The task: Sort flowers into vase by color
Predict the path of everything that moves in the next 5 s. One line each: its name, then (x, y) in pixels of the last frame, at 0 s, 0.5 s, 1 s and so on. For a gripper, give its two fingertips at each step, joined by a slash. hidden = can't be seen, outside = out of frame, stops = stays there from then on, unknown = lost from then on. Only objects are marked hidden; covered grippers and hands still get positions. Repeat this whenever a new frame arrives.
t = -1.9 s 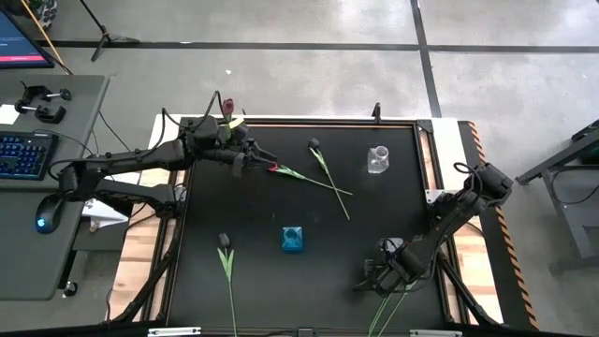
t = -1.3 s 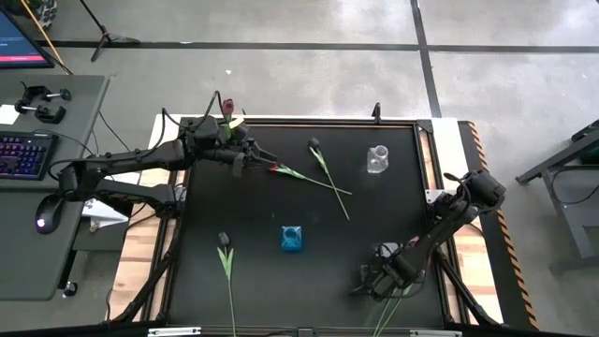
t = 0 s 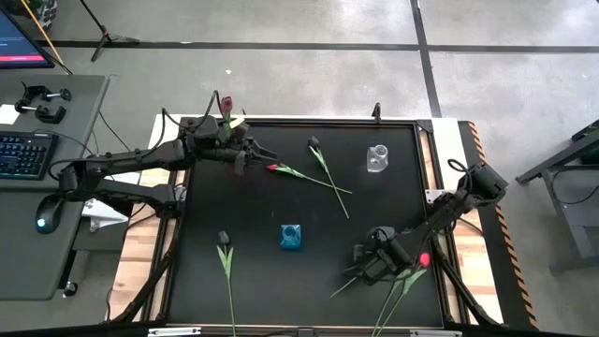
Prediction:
purple tulip: (372, 263) (372, 262) (374, 259) (364, 240) (309, 175) (280, 147) (250, 119) (232, 106) (231, 115) (231, 125) (232, 132)
left gripper: (278, 155)/(277, 163) (278, 155)/(277, 163) (276, 151)/(274, 158) (262, 139)/(258, 145) (221, 113)/(214, 122) (223, 108)/(215, 118) (224, 102)/(216, 114) stops
right gripper: (343, 271)/(346, 274) (339, 271)/(343, 274) (339, 273)/(344, 276) (337, 260)/(341, 264) (309, 190)/(311, 196) (279, 159)/(280, 164) (249, 128)/(249, 133) (230, 113)/(230, 118) (228, 121)/(228, 126) (235, 126)/(234, 135) (255, 130)/(256, 145)

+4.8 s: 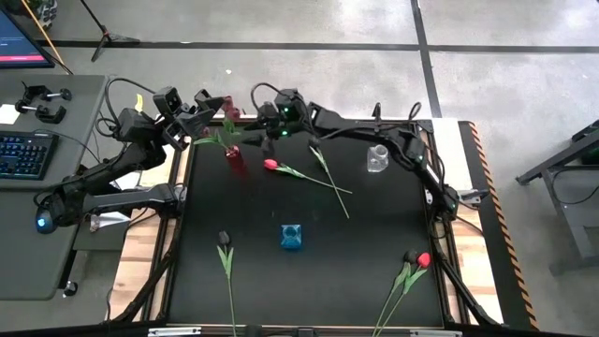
black tulip: (327, 172) (327, 172) (327, 172) (327, 172) (327, 172) (328, 166) (341, 132) (376, 104) (403, 95) (393, 95) (394, 100)
left gripper: (225, 99)/(215, 111) (229, 102)/(221, 114) (234, 104)/(226, 116) (236, 105)/(228, 116) (237, 105)/(229, 116) (237, 105)/(229, 116) (238, 105)/(231, 117) (238, 104)/(233, 116) (239, 101)/(234, 114) (243, 103)/(240, 114) (244, 103)/(240, 114)
right gripper: (243, 127)/(241, 141) (274, 135)/(277, 150) (304, 142)/(313, 159) (315, 153)/(323, 165) (321, 166)/(328, 169) (321, 159)/(326, 163) (337, 135)/(341, 140) (374, 112)/(375, 117) (400, 102)/(399, 107) (391, 103)/(390, 108) (391, 106)/(390, 111)

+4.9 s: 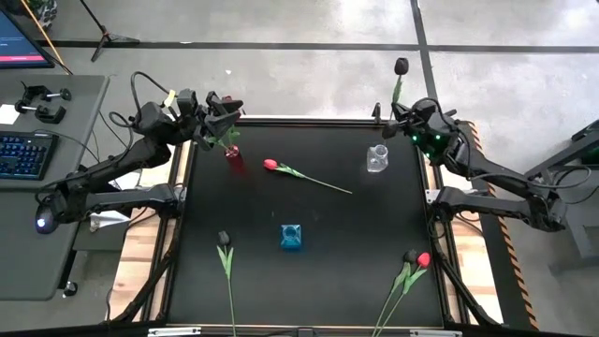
black tulip: (395, 96) (389, 113) (383, 125) stops
black tulip: (394, 288) (394, 288) (394, 288) (394, 288) (394, 288) (394, 288) (394, 288) (378, 258) (362, 227) (365, 198) (379, 170)
left gripper: (243, 103)/(240, 114) (244, 103)/(241, 115) (245, 104)/(241, 115) (246, 112)/(242, 123) (248, 117)/(242, 127) (250, 130)/(242, 140) (251, 130)/(243, 140) (252, 129)/(244, 139) stops
right gripper: (392, 104)/(391, 109) (387, 116)/(386, 121) (383, 124)/(381, 137) (395, 153)/(389, 179) (384, 212)/(380, 234) (376, 269)/(391, 280) (385, 285)/(395, 289) (371, 258)/(379, 262) (357, 232)/(362, 235) (360, 204)/(364, 208) (374, 176)/(377, 180)

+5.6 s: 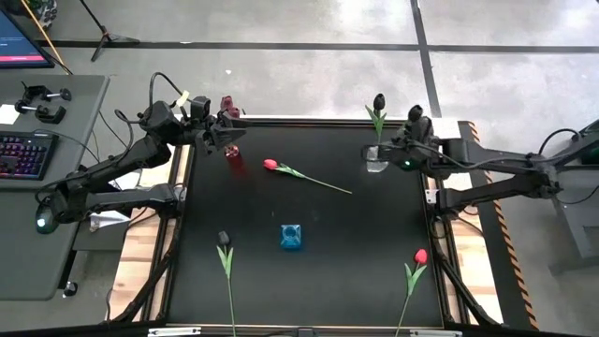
black tulip: (397, 137) (389, 127) (402, 131) (402, 131) (402, 131) (402, 131) (402, 130) (402, 130) hidden hidden hidden
black tulip: (228, 277) (228, 277) (228, 277) (228, 277) (228, 277) (231, 271) (255, 233) (303, 162) (342, 144) (373, 128) (371, 127)
left gripper: (252, 124)/(245, 133) (252, 131)/(244, 140) (225, 170)/(221, 183) (234, 273)/(217, 281) (235, 279)/(223, 283) (233, 274)/(228, 276) (256, 237)/(251, 240) (307, 165)/(303, 169) (345, 144)/(343, 149) (375, 127)/(374, 132) (373, 124)/(372, 129)
right gripper: (390, 142)/(392, 147) (383, 140)/(385, 145) (385, 150)/(387, 156) (385, 153)/(387, 166) (385, 153)/(387, 166) (385, 153)/(387, 166) (379, 144)/(378, 156) (363, 124)/(358, 133) (370, 111)/(361, 120) (376, 101)/(364, 110) (377, 101)/(365, 110)

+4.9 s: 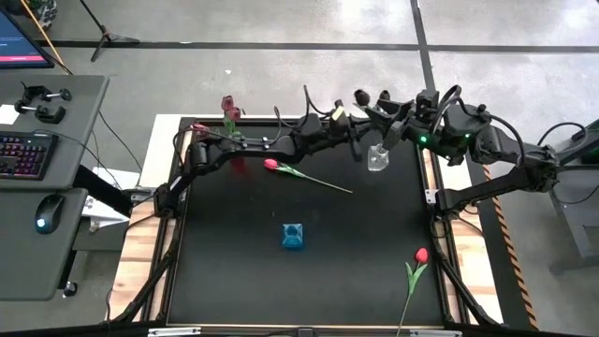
black tulip: (371, 125) (374, 132) (372, 141) (371, 146) (371, 146) (371, 146) (371, 146) (375, 136) stops
left gripper: (373, 123)/(372, 127) (375, 129)/(373, 134) (378, 132)/(376, 144) (372, 125)/(372, 142) (357, 110)/(361, 128) (302, 93)/(303, 114) (282, 115)/(280, 133) (284, 129)/(279, 146) (279, 136)/(274, 153) (273, 142)/(267, 159) (266, 149)/(261, 165)
right gripper: (377, 101)/(365, 110) (377, 101)/(365, 110) (377, 101)/(365, 110) (378, 100)/(366, 109) (379, 98)/(367, 108) (377, 165)/(368, 175) (362, 163)/(358, 177) (368, 123)/(362, 141) (362, 135)/(354, 155) (350, 161)/(342, 183) (339, 187)/(330, 212)

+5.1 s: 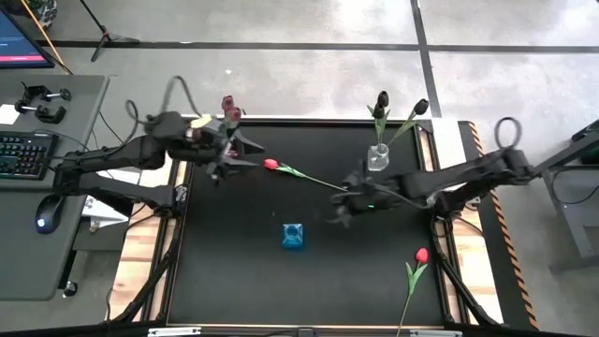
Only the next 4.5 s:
red tulip: (302, 176) (302, 176) (302, 177) (309, 172) (305, 157) (287, 166) (275, 180) (265, 194) (266, 206) (277, 208)
blue glass vase: (292, 237) (292, 237) (292, 237) (292, 237) (292, 237) (292, 237) (292, 237) (292, 237) (301, 237) (320, 236)
left gripper: (265, 150)/(259, 166) (251, 143)/(244, 160) (237, 135)/(229, 153) (228, 131)/(220, 150) (229, 130)/(222, 149) (233, 128)/(226, 147) (235, 128)/(227, 147) (236, 129)/(227, 148) (241, 132)/(230, 151) (241, 132)/(230, 151)
right gripper: (337, 192)/(328, 217) (324, 186)/(318, 203) (312, 180)/(308, 189) (312, 172)/(309, 176) (311, 161)/(310, 167) (290, 173)/(289, 178) (279, 187)/(280, 192) (272, 200)/(273, 205) (283, 209)/(284, 217) (307, 205)/(305, 219)

